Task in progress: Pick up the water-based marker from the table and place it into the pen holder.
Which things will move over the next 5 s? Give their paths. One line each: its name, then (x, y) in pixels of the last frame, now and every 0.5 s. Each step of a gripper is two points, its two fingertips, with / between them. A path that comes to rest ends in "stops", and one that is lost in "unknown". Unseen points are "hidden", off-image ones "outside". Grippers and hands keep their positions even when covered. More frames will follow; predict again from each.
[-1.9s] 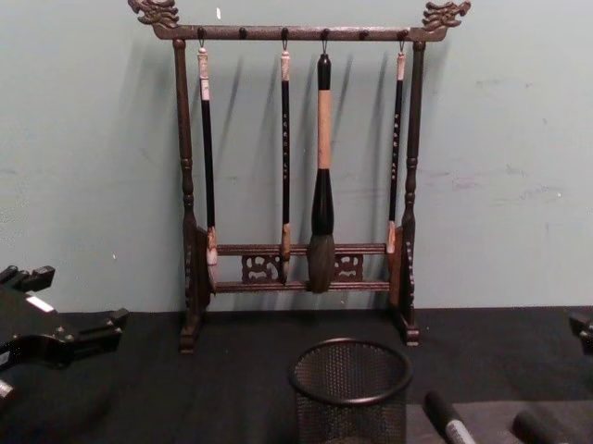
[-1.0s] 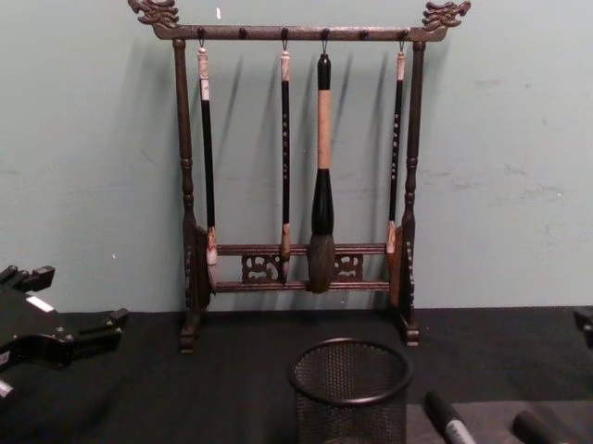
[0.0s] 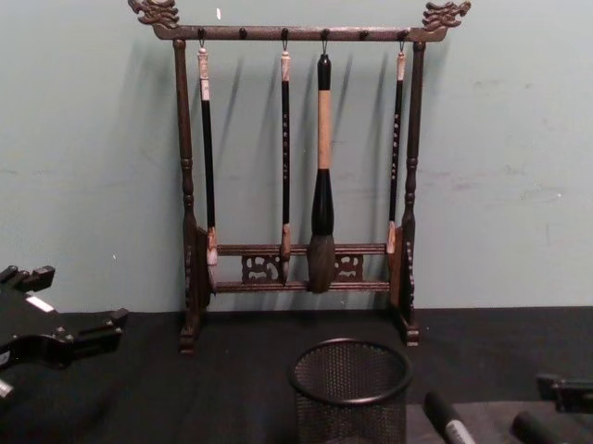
black-capped grey marker: (543, 438) (543, 438) (543, 438) (543, 438) (545, 438) (549, 438) (549, 438) (570, 386) (460, 316) (364, 266) (333, 295)
robot's right gripper: (547, 389)/outside (536, 427)/outside outside/(591, 414) outside/(589, 425) outside/(584, 428) outside/(567, 437) outside/(567, 437) (541, 357)/(557, 351) (421, 228)/(436, 222) (316, 234)/(331, 228) (289, 255)/(304, 249)

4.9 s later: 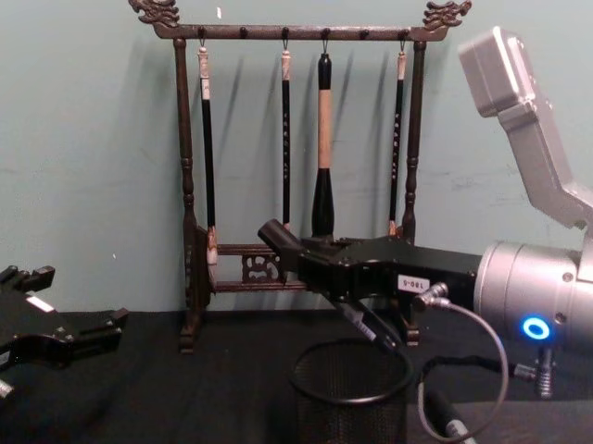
black-capped grey marker: (332, 288) (336, 324) (340, 360) (343, 389) stops
robot's right gripper: (289, 255)/(304, 249) (290, 254)/(305, 248) (273, 259)/(316, 242) (266, 264)/(326, 239) (310, 253)/(373, 231) (390, 272)/(457, 251) (419, 332)/(487, 311) (425, 386)/(494, 361) (424, 423)/(491, 396) (420, 429)/(489, 405) (420, 435)/(489, 410)

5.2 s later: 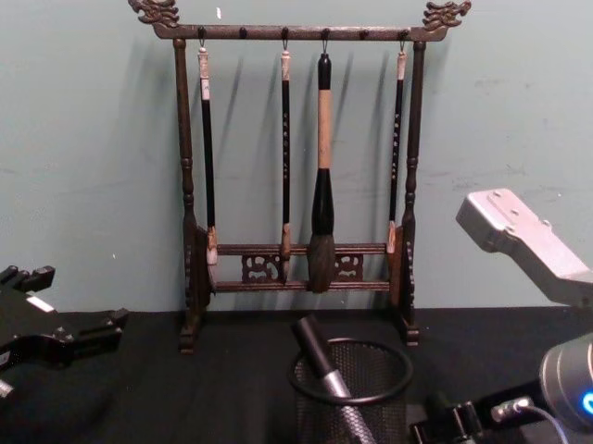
black-capped grey marker: (461, 436) (462, 437) (466, 435) (470, 433) (468, 375) (411, 278) (343, 261) (329, 300) (328, 347) (328, 394) (330, 392)
robot's right gripper: (420, 435)/(489, 410) (432, 429)/(476, 413) (447, 424)/(464, 418) (448, 423)/(465, 417) (442, 343)/(459, 338) (379, 236)/(397, 230) (301, 223)/(318, 220) (291, 244)/(308, 240) (292, 243)/(309, 239) (280, 244)/(316, 236) (266, 248)/(330, 234)

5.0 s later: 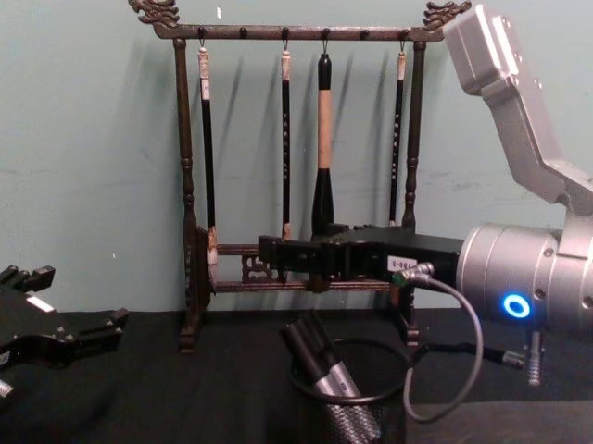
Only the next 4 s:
robot's right gripper: (266, 248)/(330, 234) (265, 249)/(332, 233) (348, 225)/(416, 211) (450, 278)/(520, 264) (466, 315)/(536, 301) stops

